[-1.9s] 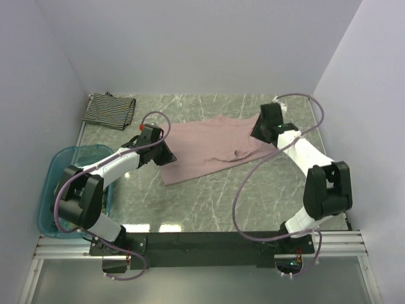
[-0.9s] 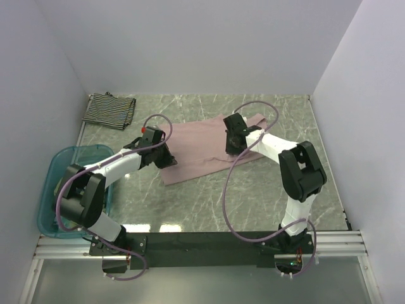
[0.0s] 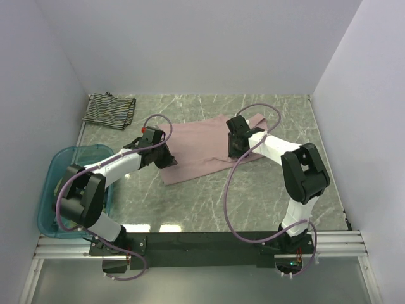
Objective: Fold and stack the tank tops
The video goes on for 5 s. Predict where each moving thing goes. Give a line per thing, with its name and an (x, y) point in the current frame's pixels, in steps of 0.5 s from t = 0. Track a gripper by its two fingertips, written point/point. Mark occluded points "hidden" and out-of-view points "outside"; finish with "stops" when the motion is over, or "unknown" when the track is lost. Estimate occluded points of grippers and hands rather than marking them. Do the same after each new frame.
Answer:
pink tank top: (211, 146) (211, 146) (210, 144) (210, 144) (210, 144) (210, 144) (211, 145) (215, 147) (219, 150) stops
robot's left gripper: (177, 163)/(177, 163) (177, 163)/(177, 163) (174, 170)/(174, 170) (164, 170)/(164, 170) (157, 167)/(158, 166) (175, 164)/(176, 163) (167, 166)/(167, 166) (168, 169)/(168, 169) (183, 183)/(184, 182) (176, 180)/(177, 179) (174, 164)/(177, 162)
robot's right gripper: (231, 156)/(236, 157) (233, 149)/(233, 149) (232, 146)/(237, 147) (238, 141)/(246, 142) (238, 154)/(245, 155) (243, 153)/(250, 155) (251, 153)/(256, 156) (261, 153)/(266, 157) (275, 148)/(280, 153) (257, 137)/(264, 140) (238, 132)/(245, 134)

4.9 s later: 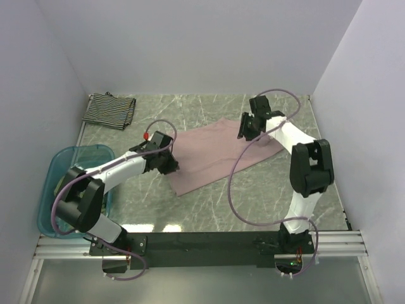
robot's left gripper: (175, 170)/(178, 168) (155, 142)/(158, 138) (155, 142)/(158, 138) (156, 140)/(159, 135) (155, 142)/(157, 140) (156, 139)/(158, 135) (157, 139)/(158, 138) (158, 137)/(158, 137) (160, 137)/(160, 137) (161, 134)/(161, 134) (166, 143)/(166, 143)
robot's right gripper: (239, 137)/(246, 139) (226, 104)/(233, 105) (220, 112)/(229, 114) (215, 118)/(223, 119) (215, 118)/(222, 119) (216, 118)/(222, 119) (218, 119)/(224, 120) (220, 120)/(224, 121) (222, 118)/(222, 118) (226, 115)/(226, 115) (231, 126)/(231, 126)

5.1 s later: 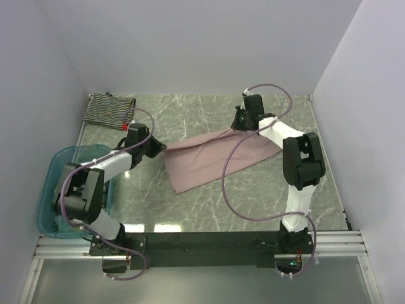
pink tank top: (217, 156) (217, 157) (217, 157) (217, 157) (217, 157) (217, 157) (217, 157) (218, 158) (219, 159) (219, 164) (217, 167)
robot's left gripper: (166, 146)/(166, 146) (166, 160)/(166, 160) (168, 163)/(168, 163) (167, 168)/(169, 165) (165, 153)/(167, 152) (177, 156)/(178, 155) (178, 161)/(179, 161) (178, 163)/(179, 163) (177, 166)/(177, 165) (174, 185)/(174, 185) (177, 172)/(179, 171)
robot's right gripper: (232, 127)/(232, 127) (235, 139)/(235, 139) (236, 142)/(236, 142) (236, 140)/(241, 141) (240, 130)/(246, 132) (234, 141)/(239, 142) (237, 145)/(237, 145) (240, 144)/(241, 144) (251, 132)/(256, 134) (258, 129)/(261, 131) (263, 137)/(267, 140)

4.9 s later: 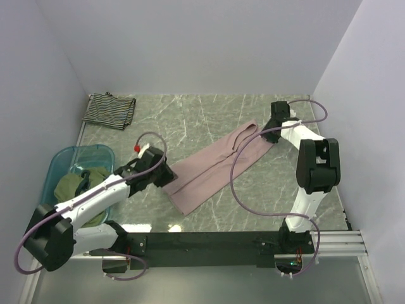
pink tank top: (217, 167) (214, 167) (219, 160) (221, 158) (221, 158) (221, 158) (221, 158) (221, 158) (222, 162) (220, 176) (222, 174)
robot's left gripper: (174, 179)/(177, 177) (182, 163)/(185, 162) (172, 155)/(178, 152) (169, 170)/(178, 165) (173, 179)/(180, 176) (176, 181)/(178, 180) (173, 181)/(177, 178) (175, 179)/(176, 178) (179, 188)/(179, 188) (187, 218)/(187, 218) (187, 193)/(187, 193)
robot's right gripper: (263, 137)/(267, 140) (263, 136)/(266, 139) (257, 120)/(262, 123) (260, 109)/(269, 116) (243, 150)/(253, 156) (217, 196)/(227, 200) (205, 202)/(216, 207) (203, 203)/(207, 205) (214, 209)/(214, 209) (224, 234)/(224, 234) (229, 208)/(229, 208)

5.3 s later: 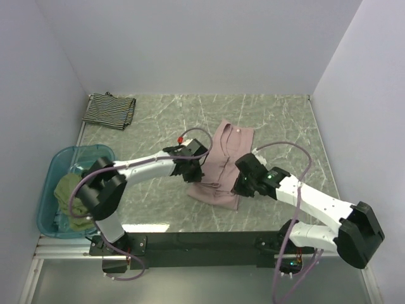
pink tank top: (225, 167) (226, 160) (227, 157) (228, 155) (228, 154) (229, 153) (229, 152) (229, 152) (229, 153) (224, 160) (219, 165)
robot's left gripper: (200, 181)/(200, 181) (207, 159)/(207, 159) (209, 154)/(209, 154) (212, 148)/(212, 148) (212, 146)/(212, 146) (212, 146)/(212, 146) (209, 141)/(217, 138) (202, 144)/(206, 142) (201, 170)/(201, 170) (195, 180)/(195, 180) (186, 202)/(186, 202)
robot's right gripper: (233, 191)/(233, 191) (240, 176)/(240, 176) (244, 169)/(244, 169) (245, 163)/(245, 163) (246, 161)/(246, 161) (247, 158)/(247, 158) (245, 152)/(252, 157) (245, 144)/(252, 147) (226, 149)/(232, 151) (219, 161)/(226, 162) (215, 166)/(222, 167)

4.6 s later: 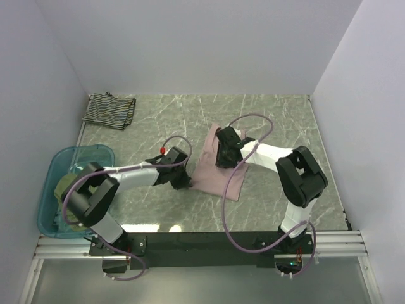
pink tank top: (221, 163) (218, 165) (219, 165) (215, 166) (208, 169) (205, 170) (205, 170) (202, 167) stops
robot's left gripper: (192, 185)/(192, 185) (185, 200)/(185, 200) (208, 165)/(209, 165) (199, 175)/(201, 175) (192, 191)/(193, 190) (179, 156)/(181, 154) (181, 142)/(183, 141) (182, 139)/(188, 136) (170, 140)/(182, 134) (172, 195)/(183, 191) (176, 202)/(185, 196)
robot's right gripper: (218, 165)/(225, 166) (213, 163)/(220, 163) (219, 154)/(226, 155) (232, 161)/(238, 163) (217, 164)/(223, 165) (224, 165)/(231, 166) (220, 168)/(227, 169) (215, 186)/(221, 186) (216, 181)/(225, 182) (227, 196)/(237, 199) (223, 196)/(230, 199)

